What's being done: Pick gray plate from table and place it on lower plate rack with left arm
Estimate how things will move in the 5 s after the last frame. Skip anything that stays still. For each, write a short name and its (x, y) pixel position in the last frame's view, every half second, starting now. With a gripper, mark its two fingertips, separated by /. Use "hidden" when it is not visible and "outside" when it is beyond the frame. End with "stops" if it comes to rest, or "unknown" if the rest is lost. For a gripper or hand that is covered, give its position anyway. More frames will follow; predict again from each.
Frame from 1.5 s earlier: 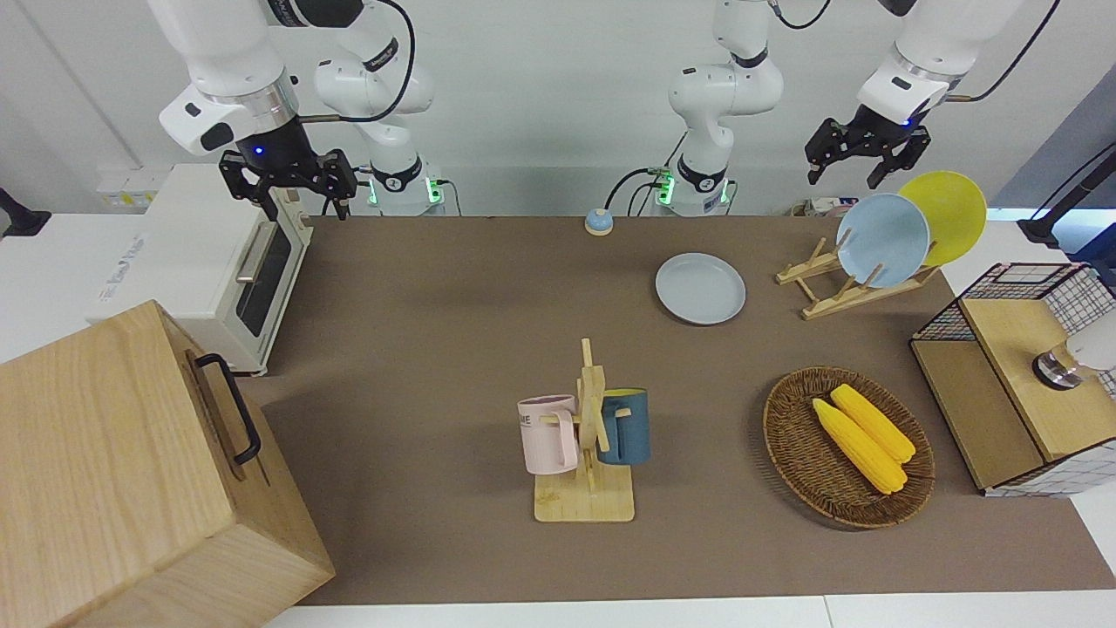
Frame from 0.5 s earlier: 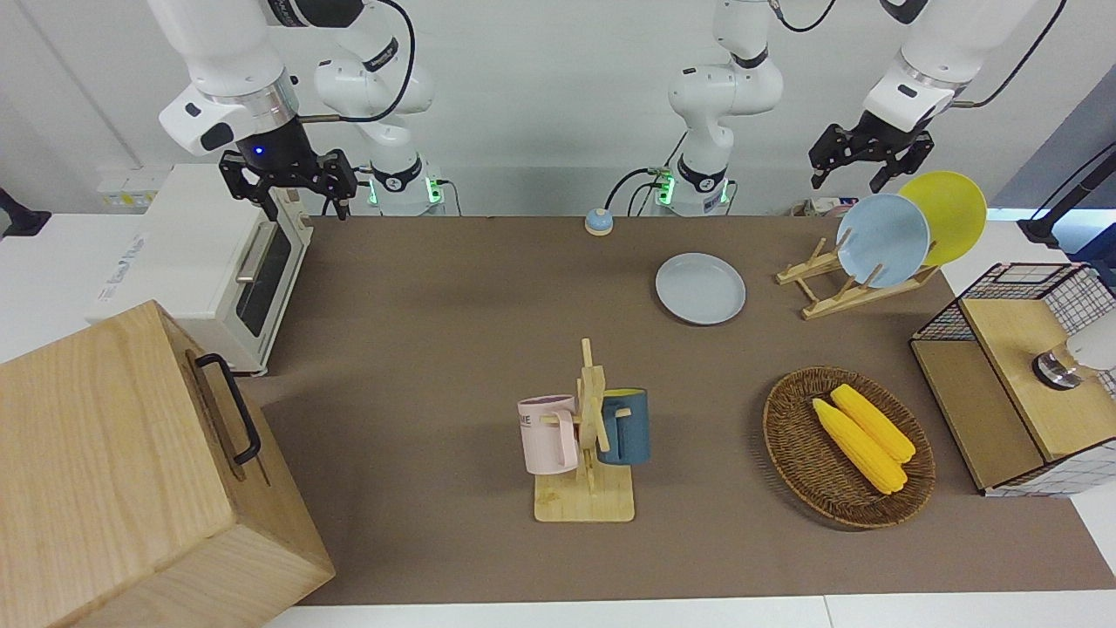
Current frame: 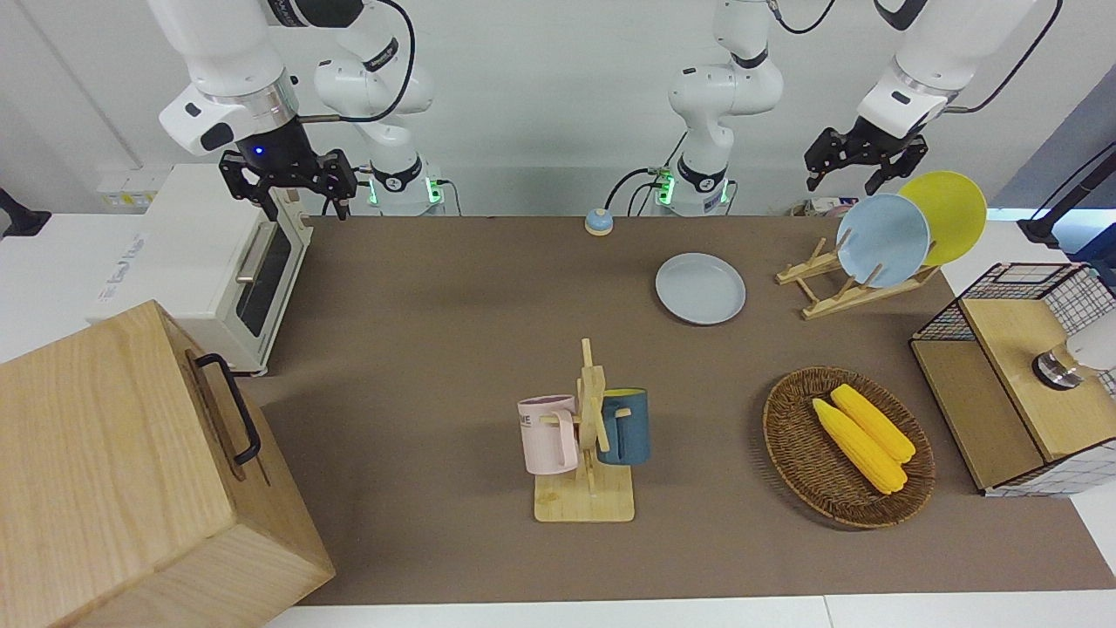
gray plate: (701, 288) (701, 288) (701, 288) (701, 288) (701, 288) (700, 288) (699, 289) (698, 289) (697, 289) (701, 282) (722, 250)
right gripper: (811, 190)/(870, 194) (785, 213)/(840, 217) (759, 237)/(811, 240) (739, 258)/(788, 261) (725, 277)/(771, 280) (719, 290)/(758, 291) (724, 296)/(751, 295) (730, 301)/(743, 299) (731, 300)/(741, 298) (740, 280)/(747, 280) (766, 245)/(771, 245)

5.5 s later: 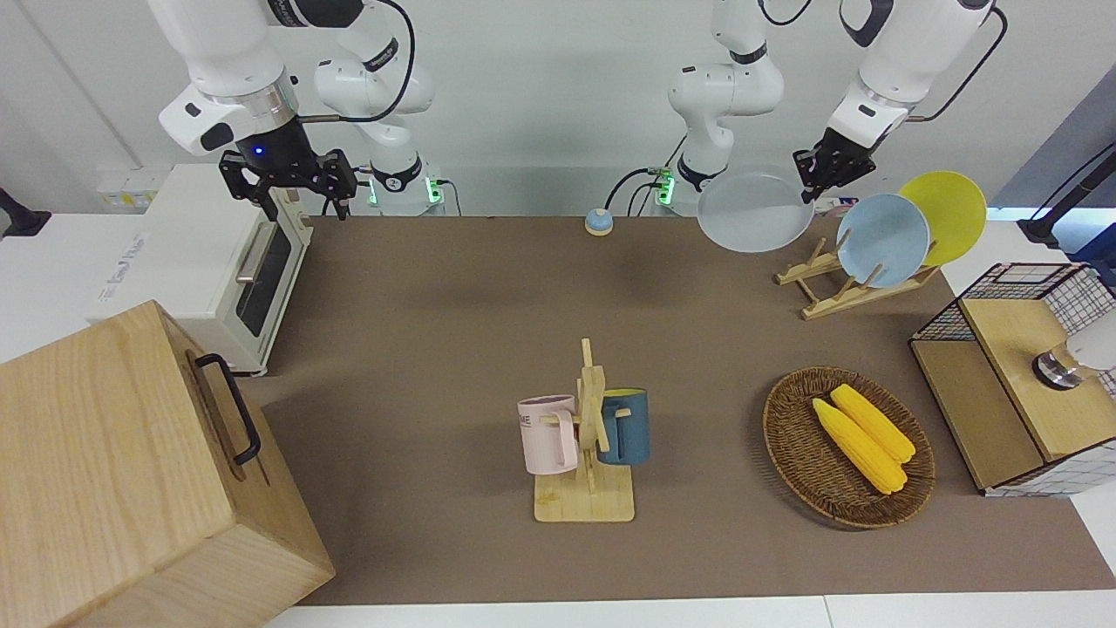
gray plate: (755, 209) (763, 204) (794, 201) (843, 194) (847, 199) (843, 221) (837, 242) (834, 250) (831, 259) stops
right gripper: (804, 201)/(811, 201) (812, 192)/(819, 192) (841, 179)/(849, 179) (881, 156)/(889, 156) (881, 162)/(889, 160) (859, 190)/(868, 188) (839, 217)/(848, 214) (833, 228)/(842, 225) (827, 239)/(836, 236) (821, 248)/(831, 244) (813, 248)/(844, 239)

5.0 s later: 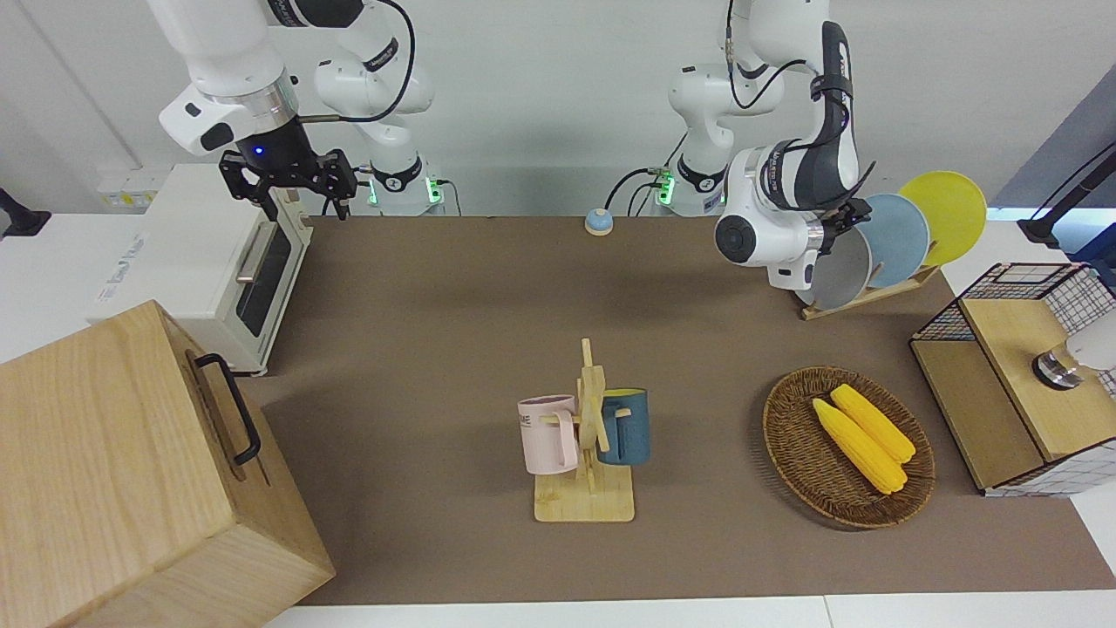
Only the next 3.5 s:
right gripper: (813, 248)/(844, 239) (809, 247)/(846, 238) (806, 241)/(851, 230) (799, 238)/(846, 229) (807, 232)/(857, 219) (816, 214)/(870, 200) (804, 235)/(856, 222) (796, 239)/(848, 226)

